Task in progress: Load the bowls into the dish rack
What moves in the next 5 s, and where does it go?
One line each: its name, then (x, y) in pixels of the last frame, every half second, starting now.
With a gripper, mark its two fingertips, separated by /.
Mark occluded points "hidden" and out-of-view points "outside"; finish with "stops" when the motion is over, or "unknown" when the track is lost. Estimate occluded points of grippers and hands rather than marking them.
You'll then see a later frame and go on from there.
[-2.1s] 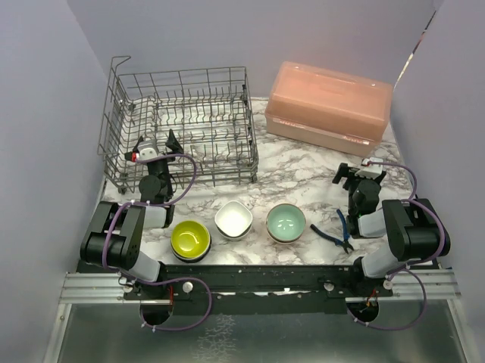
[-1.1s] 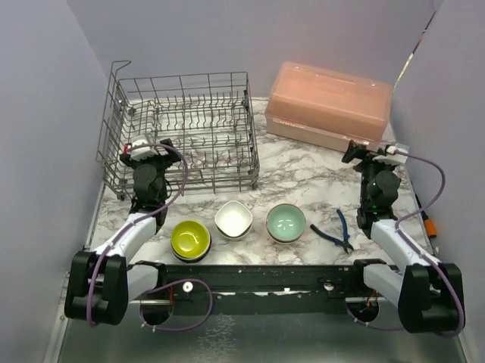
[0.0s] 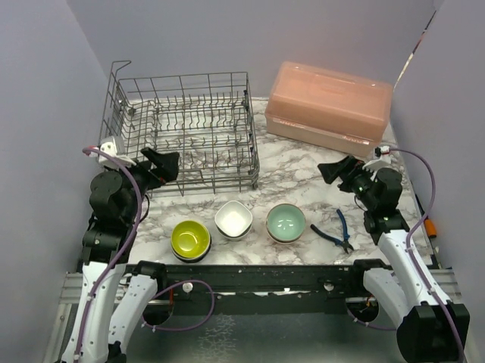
wire dish rack: (182, 132) (182, 132) (182, 132) (182, 132) (184, 128) (187, 124) (190, 121) stops
robot's left gripper: (153, 159)/(178, 151) (174, 201)/(192, 187) (184, 185)/(199, 171) (186, 178)/(200, 164) (189, 172)/(200, 161) (193, 166)/(200, 158) (197, 159)/(203, 152) (197, 159)/(204, 153) (200, 169)/(213, 158) (199, 183)/(212, 173) (206, 196)/(222, 189)
robot's right gripper: (321, 164)/(338, 170) (309, 173)/(323, 177) (284, 166)/(296, 167) (259, 155)/(269, 156) (251, 160)/(259, 160) (258, 157)/(259, 157) (266, 169)/(266, 169) (266, 172)/(268, 171) (268, 171)/(272, 171) (275, 189)/(288, 188) (293, 202)/(306, 203)

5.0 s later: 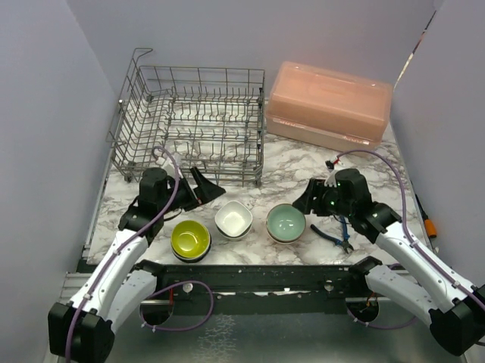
pale green bowl: (286, 222) (286, 222) (286, 222) (286, 217) (278, 203) (264, 188) (254, 181) (253, 181) (251, 182) (242, 171) (232, 162)
robot's left gripper: (209, 197)/(225, 190) (234, 197)/(257, 201) (234, 194)/(258, 198) (238, 189)/(262, 192) (242, 186)/(261, 187) (240, 188)/(253, 186) (245, 192)/(256, 190) (246, 191)/(255, 190) (245, 192)/(254, 190) (231, 171)/(244, 169) (212, 160)/(229, 160)
robot's right gripper: (293, 203)/(307, 204) (299, 214)/(308, 215) (302, 219)/(302, 219) (303, 213)/(303, 213) (295, 202)/(295, 202) (274, 181)/(275, 181) (266, 176)/(266, 176) (265, 177)/(265, 177) (257, 174)/(267, 172) (267, 153)/(283, 153) (261, 153)/(270, 155)

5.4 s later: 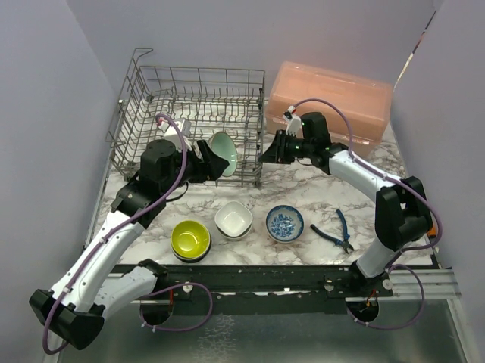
pale green bowl: (224, 154) (226, 157) (233, 149) (239, 138) (242, 129) (238, 146) hidden hidden hidden hidden hidden
robot's left gripper: (211, 163)/(228, 162) (213, 164)/(230, 164) (219, 156)/(236, 158) (224, 142)/(242, 145) (230, 124)/(248, 129) (224, 145)/(242, 150) (224, 144)/(242, 149) (226, 145)/(244, 149) (231, 147)/(248, 151) stops
robot's right gripper: (259, 160)/(261, 161) (258, 173)/(259, 173) (257, 174)/(269, 174) (280, 171)/(292, 174) (283, 175)/(296, 177) (285, 178)/(300, 180) stops

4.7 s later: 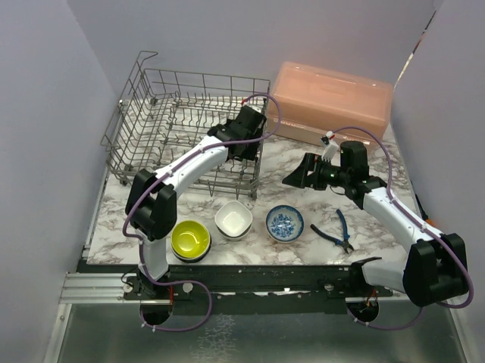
robot's left gripper: (232, 149)/(249, 154) (232, 150)/(253, 157) (232, 146)/(256, 154) (234, 147)/(258, 154) (236, 149)/(254, 154) (234, 148)/(251, 150) (232, 146)/(249, 148) (232, 146)/(250, 148) (227, 137)/(250, 139) (223, 128)/(247, 132) (220, 119)/(244, 127)
robot's right gripper: (284, 180)/(299, 182) (284, 181)/(298, 183) (284, 181)/(298, 183) (284, 181)/(298, 183) (283, 181)/(297, 183) (283, 181)/(297, 183) (283, 181)/(297, 183) (283, 181)/(297, 183) (284, 181)/(298, 184) (287, 187)/(301, 187) (294, 202)/(309, 205)

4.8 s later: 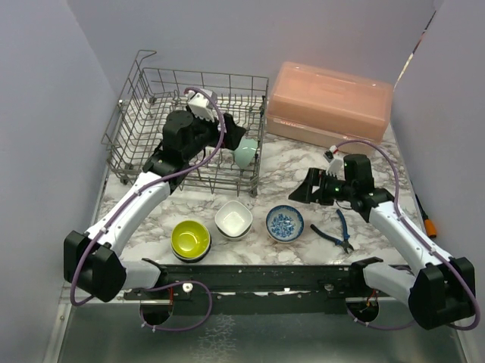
blue floral bowl: (285, 223) (285, 223) (284, 223) (285, 219) (286, 207) (285, 205) (286, 193) (290, 173) (289, 158) (285, 153) (286, 152)
robot's left gripper: (220, 121)/(245, 129) (222, 117)/(246, 126) (222, 117)/(246, 126) (222, 117)/(246, 126) (225, 120)/(248, 128) (229, 122)/(251, 131) (238, 126)/(258, 135) (260, 136)/(273, 146) (271, 148)/(282, 157) (276, 154)/(282, 159) (277, 156)/(280, 158)
robot's right gripper: (290, 196)/(306, 198) (296, 213)/(308, 216) (296, 220)/(302, 221) (300, 219)/(301, 219) (303, 206)/(303, 206) (302, 201)/(302, 201) (304, 190)/(304, 190) (308, 171)/(308, 171) (308, 156)/(308, 156) (303, 152)/(304, 152) (292, 150)/(302, 150)

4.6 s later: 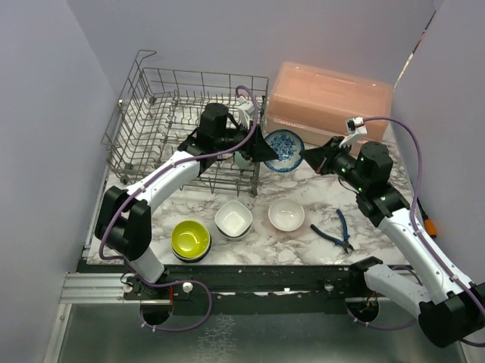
blue floral bowl: (283, 150) (287, 152) (287, 154) (282, 153) (282, 150) (280, 147) (265, 139) (243, 132) (222, 128) hidden hidden
robot's left gripper: (275, 154)/(279, 156) (276, 156)/(280, 159) (271, 146)/(281, 153) (273, 147)/(281, 150) (272, 149)/(280, 151) (272, 149)/(278, 151) (257, 142)/(264, 142) (230, 132)/(242, 133) (208, 131)/(224, 132) (198, 130)/(215, 132) (201, 133)/(218, 135)
robot's right gripper: (303, 151)/(303, 151) (293, 150)/(299, 149) (294, 150)/(295, 150) (286, 148)/(287, 148) (287, 145)/(287, 145) (285, 143)/(288, 142) (282, 138)/(294, 135) (280, 145)/(295, 141) (259, 156)/(270, 155) (256, 165)/(258, 165) (253, 168)/(260, 167)

